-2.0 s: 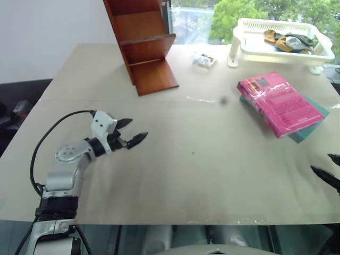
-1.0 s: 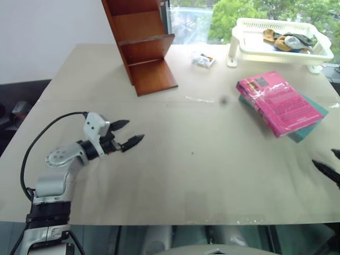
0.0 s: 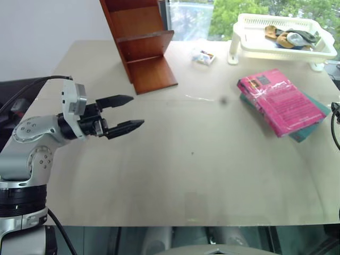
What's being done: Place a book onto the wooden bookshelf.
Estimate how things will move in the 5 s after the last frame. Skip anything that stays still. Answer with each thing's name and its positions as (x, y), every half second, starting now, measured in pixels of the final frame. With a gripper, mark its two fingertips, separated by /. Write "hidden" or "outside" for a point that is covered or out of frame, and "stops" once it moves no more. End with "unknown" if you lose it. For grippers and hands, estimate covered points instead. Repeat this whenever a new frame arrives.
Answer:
pink book: (279, 100) (279, 100) (278, 100) (277, 101) (276, 101) (272, 101) (270, 101) (270, 101) (270, 101) (254, 99) (245, 100)
teal book: (283, 108) (283, 108) (283, 108) (283, 108) (283, 107) (280, 106) (278, 105) (278, 105) (278, 105) (263, 101) (253, 101)
left gripper: (134, 98)/(144, 121) (136, 94)/(147, 117) (139, 93)/(149, 116) (139, 94)/(149, 117) (137, 95)/(148, 119) (137, 95)/(147, 118) (137, 95)/(147, 119) (137, 97)/(148, 121) (138, 99)/(149, 122) (136, 99)/(146, 122) (129, 96)/(141, 119)
right gripper: (331, 106)/(333, 103) (329, 110)/(331, 108) (321, 105)/(322, 102) (316, 102)/(318, 99) (309, 101)/(311, 98) (299, 99)/(302, 96) (293, 100)/(297, 98) (304, 104)/(307, 101) (301, 108)/(304, 106) (285, 111)/(291, 110) (277, 111)/(289, 111)

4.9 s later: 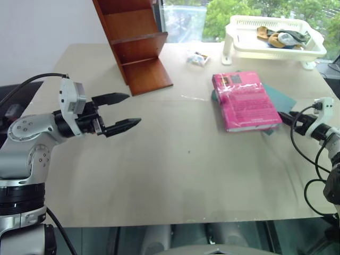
pink book: (245, 100) (245, 101) (227, 106) (210, 116) (205, 125) (205, 128) (206, 128) (208, 128) (209, 128) stops
teal book: (253, 101) (252, 101) (236, 105) (218, 112) (212, 119) (212, 122) (213, 122) (215, 122) (216, 122) stops
left gripper: (130, 96)/(141, 119) (126, 98)/(138, 121) (122, 99)/(135, 122) (120, 99)/(134, 122) (121, 100)/(134, 124) (122, 102)/(134, 125) (132, 108)/(143, 128) (154, 121)/(166, 136) (175, 135)/(185, 142) (190, 140)/(196, 134) (197, 139)/(200, 131)
right gripper: (277, 113)/(288, 112) (275, 105)/(291, 107) (259, 106)/(275, 106) (243, 111)/(257, 108) (239, 117)/(252, 113) (244, 123)/(256, 118) (261, 130)/(272, 120) (288, 148)/(297, 123) (311, 163)/(317, 127) (312, 170)/(318, 132) (317, 171)/(322, 132)

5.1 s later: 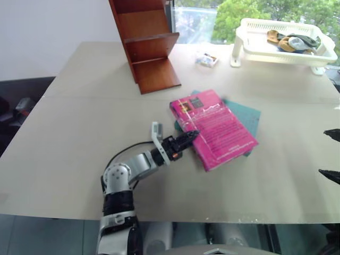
pink book: (212, 128) (210, 117) (208, 64) (202, 30) (187, 11) hidden (175, 9) (173, 5) (161, 13) (160, 19) (161, 25)
left gripper: (197, 139)/(200, 132) (194, 131)/(196, 125) (191, 76)/(195, 76) (189, 47)/(194, 52) outside outside (164, 2)/(165, 11) (165, 0)/(166, 6) (156, 6)/(157, 15) (155, 6)/(158, 22) (144, 33)/(153, 48)
right gripper: (318, 170)/(324, 132) (319, 170)/(322, 132) (329, 146)/(331, 113) outside outside (327, 118)/(325, 96) (336, 99)/(334, 78) (335, 89)/(332, 69) (328, 84)/(324, 65) (326, 86)/(321, 67) (323, 110)/(321, 92)

